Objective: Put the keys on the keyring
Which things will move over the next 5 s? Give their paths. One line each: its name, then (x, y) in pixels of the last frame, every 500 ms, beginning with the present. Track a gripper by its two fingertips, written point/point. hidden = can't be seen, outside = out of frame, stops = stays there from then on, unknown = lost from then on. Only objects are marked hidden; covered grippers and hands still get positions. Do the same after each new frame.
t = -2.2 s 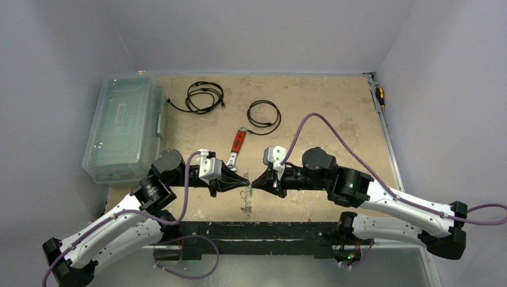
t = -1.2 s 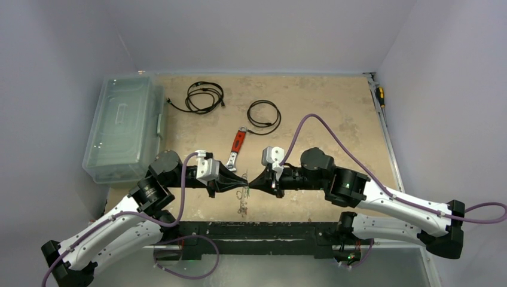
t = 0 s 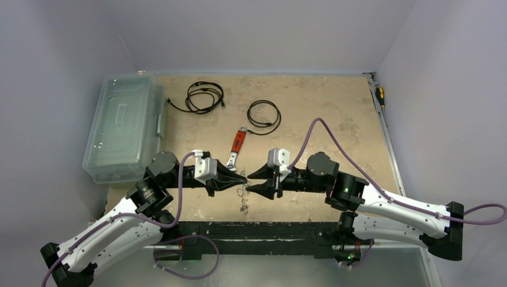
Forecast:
metal keyring plate with rings: (245, 193) (242, 191) (244, 191) (246, 191) (248, 191) (250, 192) stops
green-headed key: (248, 187) (246, 186) (248, 186) (250, 187) (253, 188) (257, 189) (260, 191) (262, 191) (263, 190) (257, 187) (256, 186)
robot's left gripper: (247, 179)/(247, 180) (246, 179)/(246, 180) (245, 178)/(245, 179) (245, 178)/(245, 179) (246, 171)/(246, 190) (251, 175)/(250, 189) (255, 178)/(254, 187) (256, 180)/(256, 184) (257, 181)/(257, 184) (255, 182)/(255, 183) (251, 180)/(251, 182)
robot's right gripper: (246, 187)/(247, 177) (244, 186)/(245, 177) (241, 184)/(242, 178) (241, 181)/(241, 181) (250, 179)/(250, 179) (259, 181)/(259, 181) (260, 184)/(260, 184) (258, 185)/(258, 185) (257, 185)/(257, 185) (254, 187)/(255, 179) (260, 186)/(262, 173)

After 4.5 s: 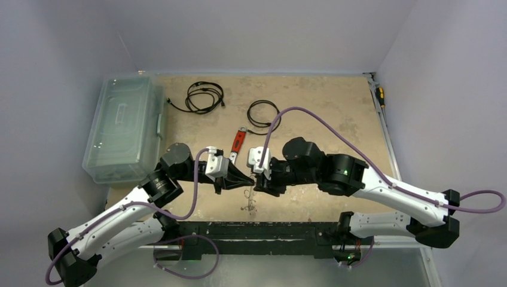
metal keyring plate with rings: (250, 195) (253, 194) (245, 193) (249, 192) (250, 193) (247, 191) (243, 189) (237, 187) (236, 187) (234, 186) (234, 182)
green-headed key: (257, 186) (256, 186) (254, 188) (253, 186) (252, 186) (250, 185) (247, 184) (243, 182) (241, 180) (239, 178) (238, 177)
robot's left gripper: (254, 182)/(254, 183) (251, 180)/(251, 181) (250, 181)/(250, 182) (249, 179)/(249, 180) (249, 179)/(249, 180) (247, 177)/(247, 178) (245, 175)/(245, 176) (245, 174)/(245, 175) (243, 173)/(243, 174) (241, 168)/(241, 169) (240, 166)/(240, 167)
robot's right gripper: (254, 188)/(255, 177) (260, 186)/(262, 172) (253, 182)/(254, 174) (253, 183)/(254, 179) (253, 181)/(253, 181) (251, 179)/(251, 179) (247, 179)/(247, 179) (244, 179)/(244, 179) (244, 179)/(244, 179) (242, 176)/(242, 176) (238, 176)/(239, 174)

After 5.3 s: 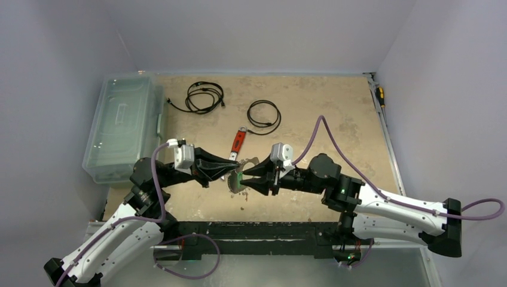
green-headed key: (239, 176) (240, 174) (241, 172) (240, 170) (239, 168) (238, 167) (237, 167) (238, 164) (238, 164) (238, 168) (238, 170)
robot's right gripper: (240, 181)/(242, 173) (242, 181)/(245, 169) (243, 174)/(246, 164) (240, 171)/(241, 167) (237, 171)/(239, 167) (235, 170)/(237, 166) (235, 170)/(237, 166) (235, 169)/(237, 164) (235, 170)/(237, 165) (239, 171)/(241, 164) (243, 172)/(246, 163)

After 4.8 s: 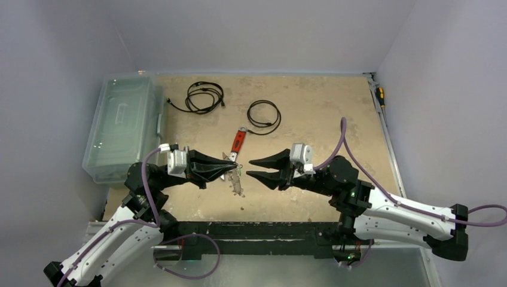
metal keyring plate with rings: (234, 176) (235, 182) (235, 179) (235, 181) (235, 182) (238, 182) (246, 183) (251, 189) (253, 190) stops
green-headed key: (238, 170) (238, 170) (238, 169) (238, 171) (238, 173) (241, 175) (252, 177) (257, 180) stops
robot's left gripper: (236, 163)/(236, 164) (236, 163)/(236, 164) (236, 163)/(236, 164) (236, 163)/(236, 164) (235, 163)/(235, 164) (229, 152)/(234, 173) (236, 166)/(237, 180) (247, 169)/(247, 180) (251, 171)/(251, 179) (253, 176)/(253, 182) (253, 179)/(253, 180)
robot's right gripper: (246, 171)/(249, 162) (237, 173)/(239, 166) (237, 169)/(239, 164) (234, 168)/(234, 165) (233, 166)/(233, 166) (236, 167)/(236, 167) (246, 170)/(246, 170) (257, 172)/(257, 172) (260, 177)/(260, 177) (255, 179)/(255, 179) (254, 179)/(254, 179)

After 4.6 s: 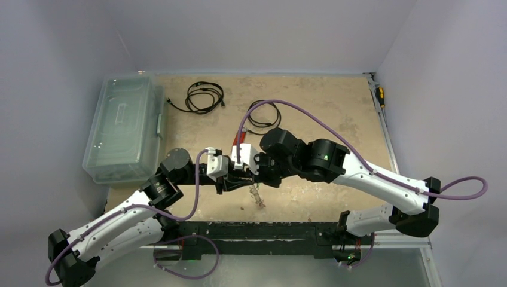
metal keyring plate with rings: (255, 191) (254, 192) (253, 192) (250, 194) (247, 196) (247, 193) (247, 191) (246, 191) stops
green-headed key: (257, 183) (255, 183) (253, 184) (251, 184) (250, 183) stops
robot's left gripper: (254, 177)/(254, 181) (253, 179)/(253, 180) (250, 181)/(250, 182) (248, 180)/(248, 181) (247, 181)/(247, 182) (247, 181)/(247, 182) (246, 181)/(246, 182) (245, 180)/(245, 181) stops
robot's right gripper: (254, 179)/(254, 179) (253, 179)/(253, 179) (253, 178)/(255, 164) (252, 181)/(254, 169) (249, 184)/(250, 175) (249, 182)/(249, 181) (248, 181)/(248, 181) (247, 181)/(247, 181) (249, 186)/(250, 178) (245, 182)/(246, 173) (242, 178)/(242, 178)

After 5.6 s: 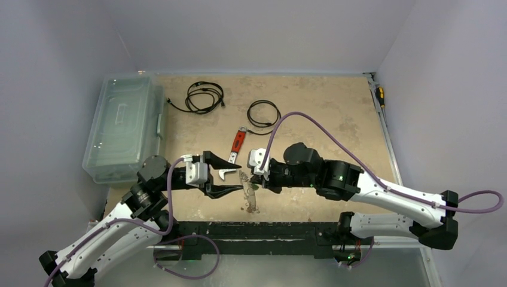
metal keyring plate with rings: (249, 192) (253, 187) (258, 187) (259, 189) (258, 191) (253, 194) (250, 199) (247, 204) (248, 203) (250, 200) (250, 196)
robot's left gripper: (243, 168)/(244, 185) (250, 172)/(250, 182) (252, 174)/(252, 182) (256, 176)/(255, 181) (254, 179)/(254, 180) (249, 182)/(248, 183) (247, 187)/(247, 188) (247, 187)/(247, 188) (247, 188)/(246, 189) (246, 188)/(246, 189) (247, 182)/(247, 183)
robot's right gripper: (250, 180)/(250, 180) (255, 177)/(255, 177) (257, 178)/(257, 178) (256, 179)/(256, 179) (255, 180)/(257, 168) (262, 180)/(265, 168) (255, 190)/(256, 178) (252, 196)/(253, 184) (248, 193)/(249, 182) (247, 189)/(247, 189) (254, 177)/(254, 177)

